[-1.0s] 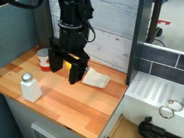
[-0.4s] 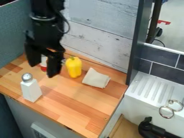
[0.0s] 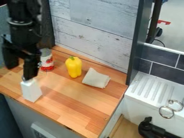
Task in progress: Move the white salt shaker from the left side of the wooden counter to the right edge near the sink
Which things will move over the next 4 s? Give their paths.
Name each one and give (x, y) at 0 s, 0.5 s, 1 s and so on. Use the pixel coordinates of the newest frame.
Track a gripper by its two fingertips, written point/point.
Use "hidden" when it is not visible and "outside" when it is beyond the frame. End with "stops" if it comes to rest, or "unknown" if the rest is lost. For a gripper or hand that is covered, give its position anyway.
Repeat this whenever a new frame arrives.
white salt shaker: (31, 88) (31, 88) (31, 88) (42, 84) (52, 79) (63, 74) (78, 80) (93, 89) (103, 95)
black robot gripper: (12, 67)/(29, 79) (10, 76)/(26, 85) (17, 77)/(32, 85) (29, 73)/(43, 80) (40, 69)/(53, 75) (52, 65)/(64, 70) (68, 72)/(80, 78) (84, 82)/(97, 89) (93, 88)/(107, 95)

